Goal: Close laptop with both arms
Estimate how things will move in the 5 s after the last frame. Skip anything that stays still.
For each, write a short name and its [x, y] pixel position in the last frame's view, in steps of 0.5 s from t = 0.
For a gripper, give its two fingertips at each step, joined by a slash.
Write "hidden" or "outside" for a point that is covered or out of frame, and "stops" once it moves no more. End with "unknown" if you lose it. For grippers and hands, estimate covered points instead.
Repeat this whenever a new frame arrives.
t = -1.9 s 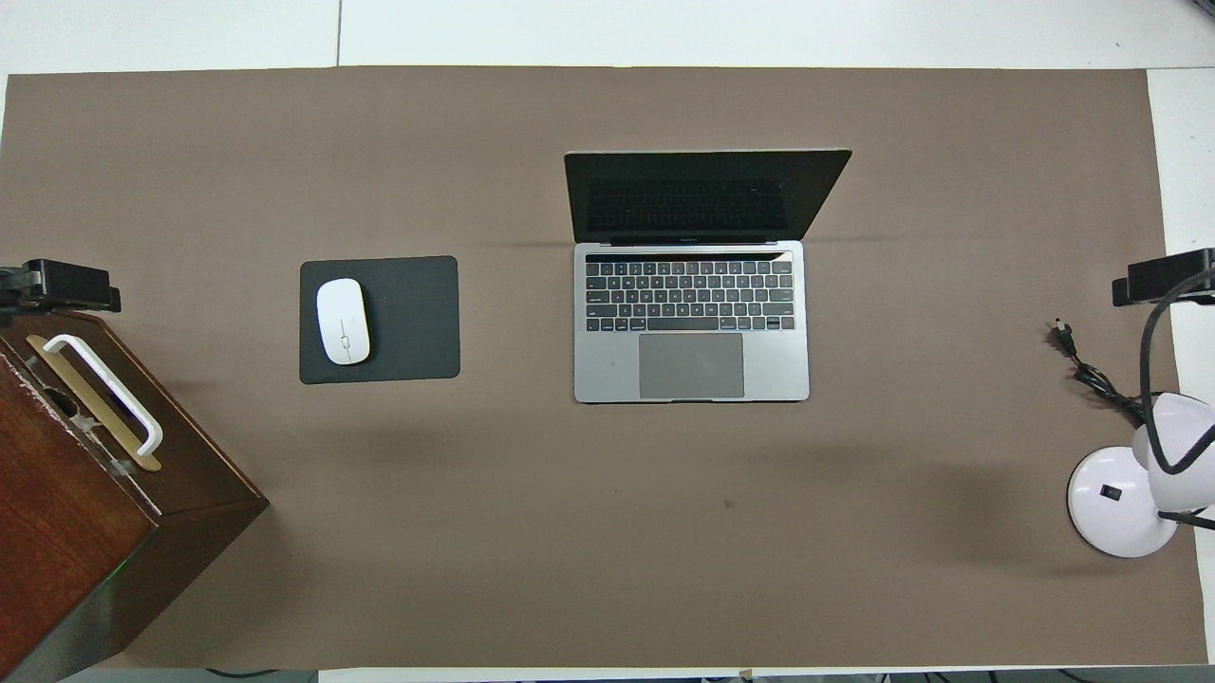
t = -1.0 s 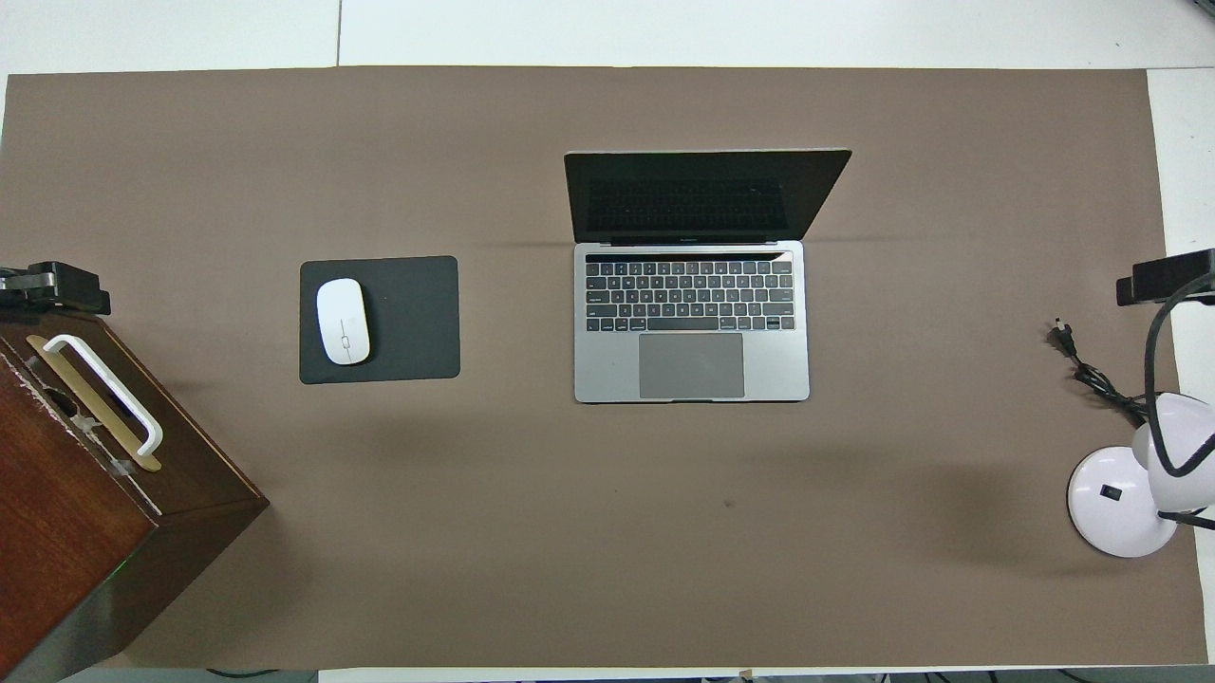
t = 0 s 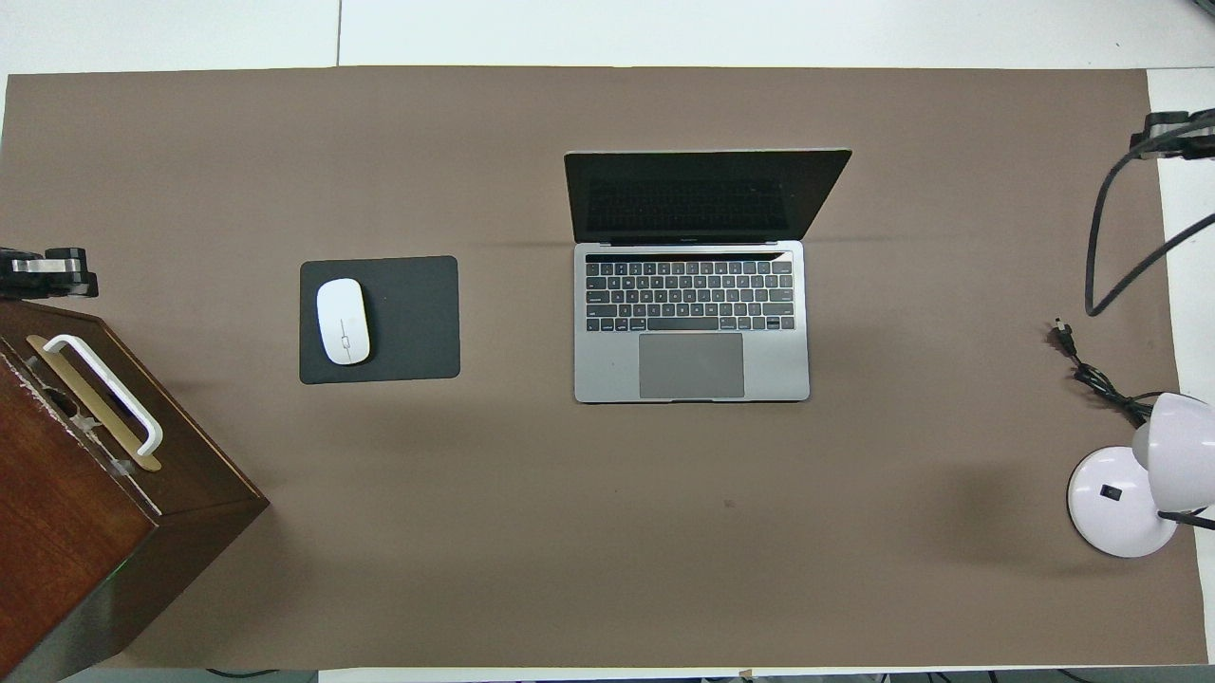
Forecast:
silver laptop: [695, 273] [695, 273] [695, 273] [695, 273] [695, 273] [695, 273] [695, 273] [695, 273] [695, 274] [695, 297] [695, 317]
robot's left gripper: [82, 283]/[82, 283] [121, 283]/[120, 283] [298, 299]/[297, 299] [441, 354]/[440, 354] [526, 382]/[526, 382] [570, 380]/[569, 379] [581, 372]/[580, 372] [586, 367]/[586, 366] [585, 371]/[585, 370] [590, 375]/[590, 375] [596, 379]/[595, 379]
robot's right gripper: [1139, 143]/[1138, 143] [1064, 47]/[1063, 47] [843, 51]/[842, 51] [737, 89]/[736, 89] [717, 85]/[717, 85] [714, 90]/[713, 89] [710, 106]/[709, 105] [715, 110]/[714, 110] [718, 133]/[717, 132] [710, 191]/[710, 191] [722, 252]/[721, 252]

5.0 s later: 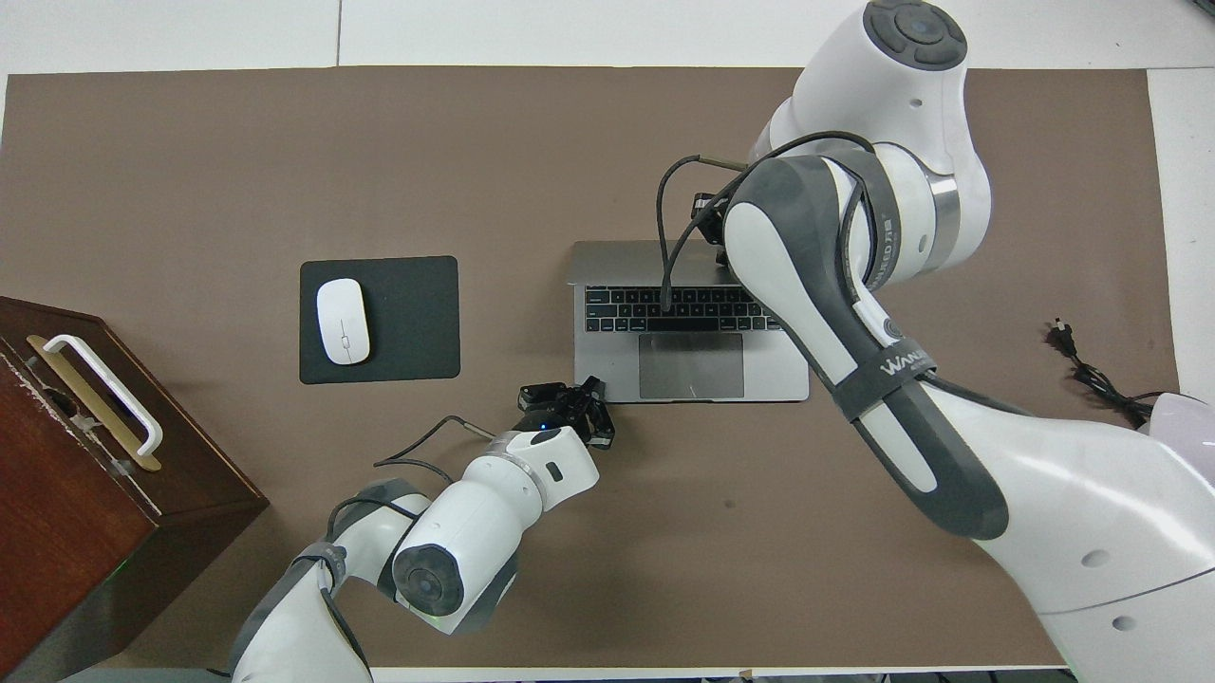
robot's left gripper: [596, 379]/[595, 379] [596, 379]/[595, 379] [596, 379]/[596, 379] [596, 379]/[596, 379] [596, 379]/[596, 379] [596, 379]/[596, 379] [593, 378]/[592, 377] [551, 378]/[550, 378] [462, 392]/[461, 392] [385, 386]/[356, 376] [277, 352]/[189, 342]
robot's right gripper: [723, 255]/[722, 255] [723, 280]/[722, 280] [721, 289]/[720, 289] [723, 293]/[723, 293] [723, 292]/[723, 291] [745, 264]/[744, 264] [814, 223]/[800, 220] [880, 198]/[807, 196] [975, 166]/[890, 169] [1058, 203]/[968, 205] [1151, 220]/[1046, 221]

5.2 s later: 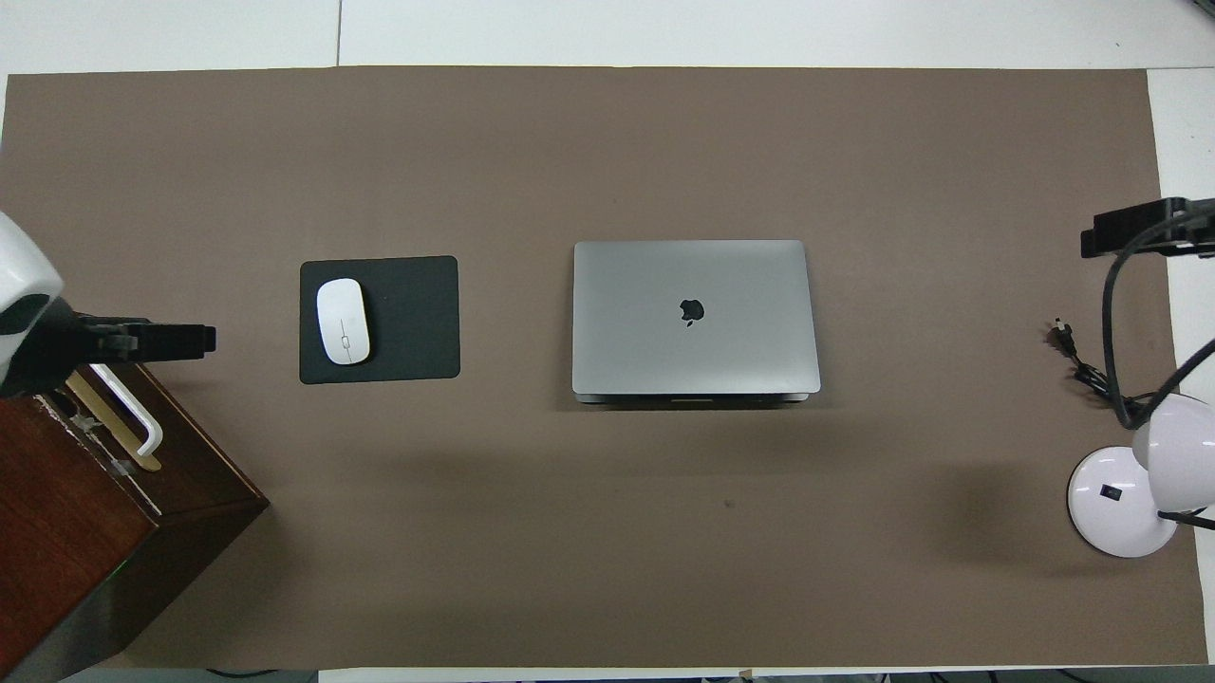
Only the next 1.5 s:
robot's left gripper: [207, 336]/[115, 334] [109, 289]/[8, 294] [102, 274]/[2, 281] [108, 275]/[9, 282]
robot's right gripper: [1199, 241]/[1089, 242] [1194, 294]/[1087, 294] [1188, 299]/[1081, 299] [1206, 300]/[1100, 300]

